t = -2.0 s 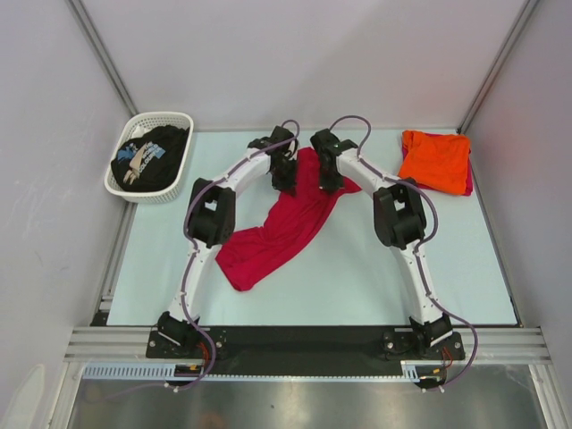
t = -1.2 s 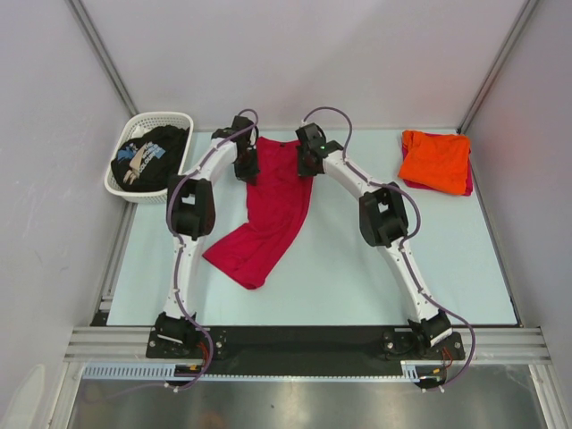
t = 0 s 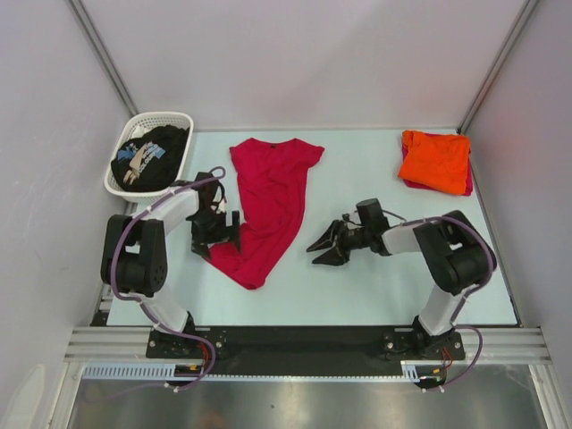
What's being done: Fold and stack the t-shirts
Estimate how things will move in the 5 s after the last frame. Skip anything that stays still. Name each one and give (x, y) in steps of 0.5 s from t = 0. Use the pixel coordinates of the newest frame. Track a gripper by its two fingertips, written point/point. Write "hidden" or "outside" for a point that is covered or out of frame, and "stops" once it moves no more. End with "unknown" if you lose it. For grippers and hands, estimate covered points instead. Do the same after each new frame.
red t-shirt: (268, 210) (268, 210) (268, 210) (268, 210) (268, 210) (268, 210) (268, 210) (269, 210) (272, 210) (275, 221) (280, 237)
robot's left gripper: (212, 258)/(240, 252) (203, 254)/(231, 247) (202, 250)/(230, 243) (209, 249)/(236, 242) (207, 247)/(234, 240) (205, 248)/(233, 241) (207, 251)/(228, 246) (219, 250)/(219, 250) (224, 258)/(224, 258) (237, 282)/(237, 282) (215, 296)/(244, 293)
robot's right gripper: (307, 251)/(312, 261) (262, 251)/(269, 261) (272, 263)/(284, 267) (276, 293)/(288, 290) (256, 296)/(267, 288) (253, 281)/(263, 271) (254, 288)/(261, 280) (258, 281)/(258, 281) (283, 276)/(283, 276) (302, 299)/(302, 299) (307, 325)/(322, 311)

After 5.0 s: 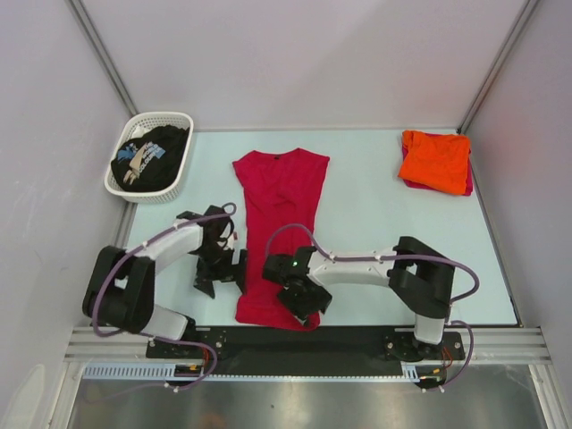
red t-shirt: (280, 238) (280, 238) (280, 238) (280, 238) (280, 238) (280, 238) (279, 234) (278, 228) stops
robot's left gripper: (215, 296)/(244, 293) (226, 200)/(255, 197) (237, 174)/(261, 167) (234, 181)/(256, 172) (236, 180)/(258, 169) (251, 177)/(251, 177) (253, 169)/(253, 169) (246, 164)/(261, 150) (224, 165)/(245, 152) (226, 243)/(252, 236) (212, 293)/(241, 290)
robot's right gripper: (307, 325)/(322, 311) (329, 199)/(361, 195) (322, 167)/(347, 167) (326, 177)/(348, 180) (320, 168)/(339, 174) (313, 170)/(313, 170) (313, 169)/(313, 169) (310, 152)/(324, 157) (318, 149)/(342, 155) (310, 225)/(331, 232) (293, 249)/(304, 253)

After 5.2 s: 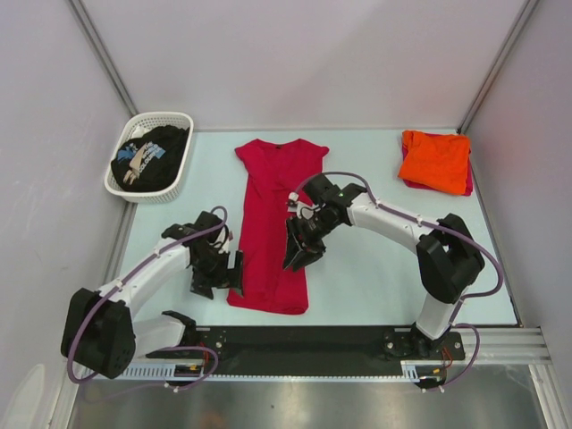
robot's left gripper: (214, 297)/(242, 295) (228, 300)/(234, 300) (227, 302)/(227, 302) (219, 305)/(219, 305) (214, 308)/(214, 308) (194, 301)/(227, 299) (235, 288)/(252, 286) (253, 306)/(266, 305) (257, 311)/(271, 311) (272, 305)/(272, 305) (263, 304)/(272, 304)
robot's right gripper: (284, 267)/(292, 269) (281, 269)/(289, 271) (284, 273)/(290, 275) (291, 281)/(296, 282) (294, 281)/(299, 282) (297, 281)/(302, 281) (304, 268)/(309, 269) (314, 255)/(319, 256) (321, 256)/(326, 257) stops

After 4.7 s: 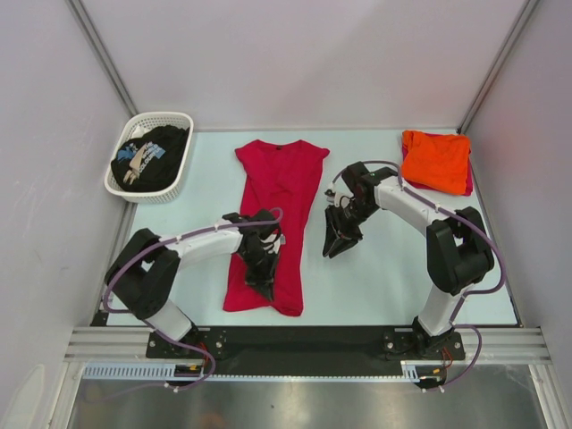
robot's left gripper: (273, 300)/(273, 300) (254, 308)/(275, 309) (266, 300)/(277, 300) (268, 304)/(277, 304) (271, 312)/(271, 312) (273, 303)/(273, 303) (262, 309)/(262, 309) (256, 314)/(256, 314) (241, 302)/(271, 305) (260, 260)/(290, 262) (278, 214)/(299, 211)
robot's right gripper: (324, 255)/(329, 256) (324, 255)/(329, 256) (324, 252)/(329, 253) (328, 251)/(332, 252) (330, 249)/(334, 251) (330, 250)/(334, 251) (330, 250)/(334, 251) (329, 250)/(333, 251) (326, 263)/(329, 264) (322, 253)/(325, 254) (306, 230)/(309, 231)

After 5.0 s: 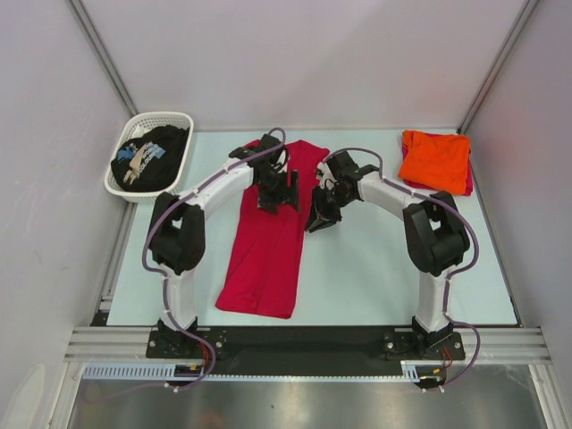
robot's left gripper: (279, 214)/(299, 211) (278, 223)/(300, 221) (286, 226)/(289, 226) (279, 226)/(293, 224) (279, 223)/(288, 221) (284, 224)/(290, 223) (285, 223)/(285, 223) (277, 219)/(277, 219) (274, 220)/(285, 218) (276, 220)/(285, 218) (279, 219)/(279, 219)
robot's right gripper: (306, 230)/(309, 231) (302, 227)/(305, 228) (299, 231)/(303, 232) (297, 228)/(301, 229) (296, 228)/(300, 228) (296, 226)/(299, 227) (299, 229)/(304, 230) (297, 227)/(303, 228) (297, 231)/(303, 232) (292, 238)/(297, 239) (294, 241)/(294, 241)

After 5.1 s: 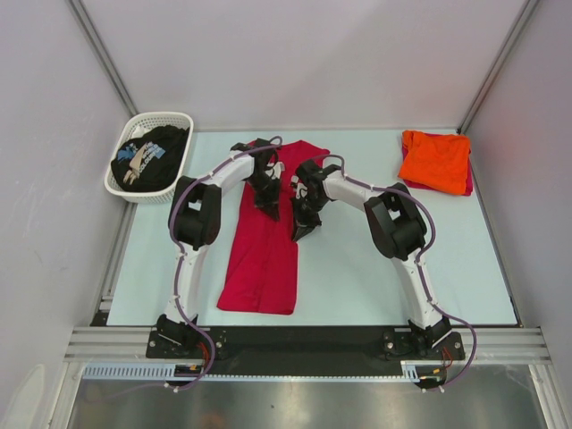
robot's left gripper: (278, 220)/(278, 220) (269, 219)/(269, 219) (260, 212)/(284, 208) (232, 247)/(257, 243) (216, 299)/(244, 292) (216, 312)/(244, 304) (230, 312)/(230, 312) (230, 313)/(230, 313) (212, 304)/(243, 299) (248, 176)/(277, 173) (248, 169)/(272, 162)
robot's right gripper: (294, 241)/(294, 241) (295, 241)/(295, 241) (291, 239)/(302, 240) (317, 255)/(338, 256) (303, 290)/(319, 291) (287, 303)/(299, 304) (284, 307)/(284, 307) (296, 316)/(296, 316) (293, 313)/(317, 306) (315, 187)/(346, 185) (311, 161)/(338, 159)

